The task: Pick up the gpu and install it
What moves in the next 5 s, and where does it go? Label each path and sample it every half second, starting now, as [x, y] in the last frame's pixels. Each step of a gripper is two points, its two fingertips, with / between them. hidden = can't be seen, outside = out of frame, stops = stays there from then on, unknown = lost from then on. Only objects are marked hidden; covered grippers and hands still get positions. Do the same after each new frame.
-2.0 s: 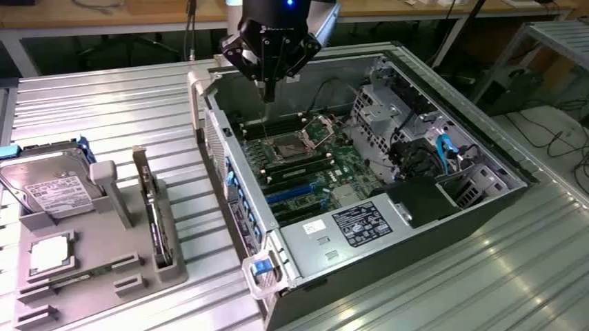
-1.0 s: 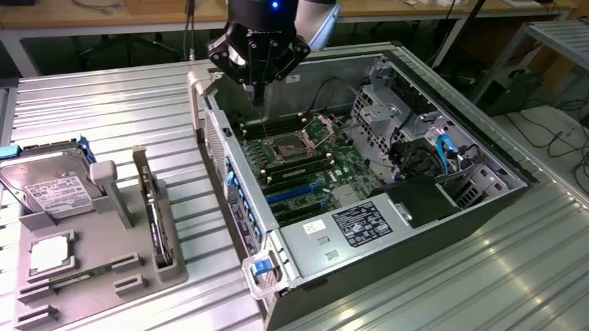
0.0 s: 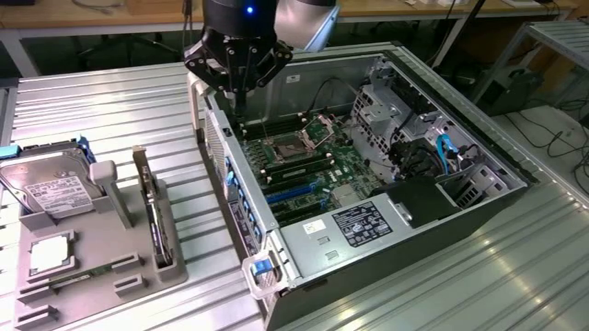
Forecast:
gripper: [240, 109]/[240, 109] [231, 113]/[231, 113] [224, 117]/[223, 117] [216, 122]/[215, 122] [211, 127]/[210, 127] [207, 131]/[207, 131] [197, 134]/[196, 135] [188, 138]/[188, 138] [179, 141]/[179, 141] [170, 145]/[170, 145] [161, 148]/[160, 148]

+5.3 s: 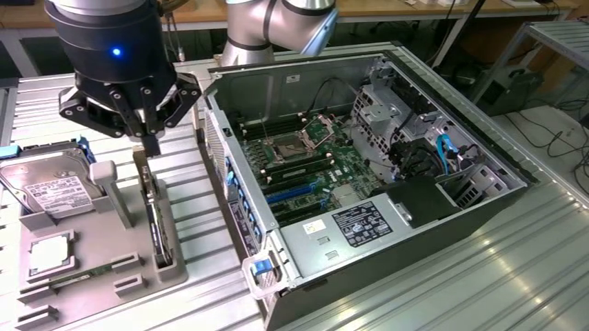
gripper: [154, 151]/[154, 151] [144, 155]/[144, 155] [144, 155]/[144, 155] [144, 155]/[144, 155] [148, 155]/[140, 156] [156, 152]/[131, 158] [166, 149]/[119, 159] [168, 149]/[112, 161] [170, 156]/[116, 169] [170, 161]/[117, 174] [171, 167]/[119, 180]

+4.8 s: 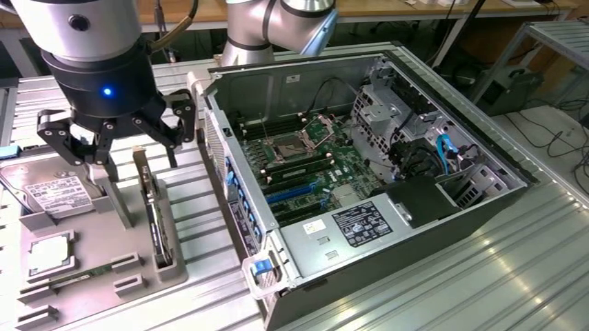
gripper: [171, 165]/[118, 177] [171, 170]/[120, 182] [171, 174]/[120, 187] [171, 178]/[121, 191] [169, 181]/[119, 194] [167, 185]/[119, 197] [168, 189]/[121, 201] [170, 193]/[123, 206] [171, 197]/[124, 210] [172, 201]/[127, 214] [173, 204]/[128, 216]

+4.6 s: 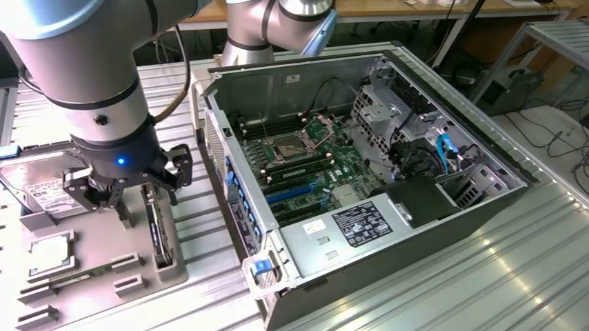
gripper: [172, 202]/[127, 215] [173, 204]/[129, 217] [174, 207]/[130, 220] [176, 213]/[132, 226] [177, 217]/[134, 230] [177, 220]/[136, 233] [177, 222]/[137, 234] [173, 223]/[141, 233] [171, 225]/[145, 233] [169, 226]/[148, 232] [166, 227]/[151, 231]

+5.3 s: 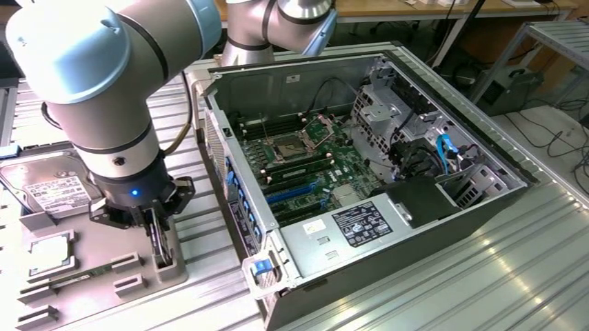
graphics card: [155, 215] [155, 215] [154, 214] [154, 212] [153, 211] [152, 209] [152, 207] [151, 205] [150, 203] [149, 200] [148, 196]
gripper: [165, 227]/[153, 231] [166, 227]/[154, 231] [166, 226]/[154, 230] [165, 224]/[152, 227] [164, 222]/[152, 225] [163, 219]/[151, 223] [163, 217]/[150, 221] [162, 216]/[149, 220] [161, 213]/[148, 217] [160, 208]/[146, 212] [158, 204]/[144, 208]

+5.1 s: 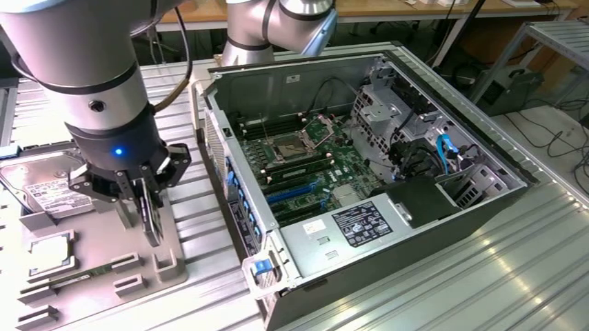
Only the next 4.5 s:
graphics card: [147, 196] [145, 191] [143, 187] [142, 183] [140, 178] [137, 173] [135, 168] [133, 162] [131, 156] [128, 150]
gripper: [158, 204]/[144, 207] [156, 199]/[142, 203] [155, 195]/[140, 199] [153, 189]/[138, 193] [151, 183]/[135, 187] [148, 177]/[133, 181] [147, 171]/[131, 175] [144, 165]/[128, 169] [142, 159]/[125, 163] [139, 151]/[122, 154]

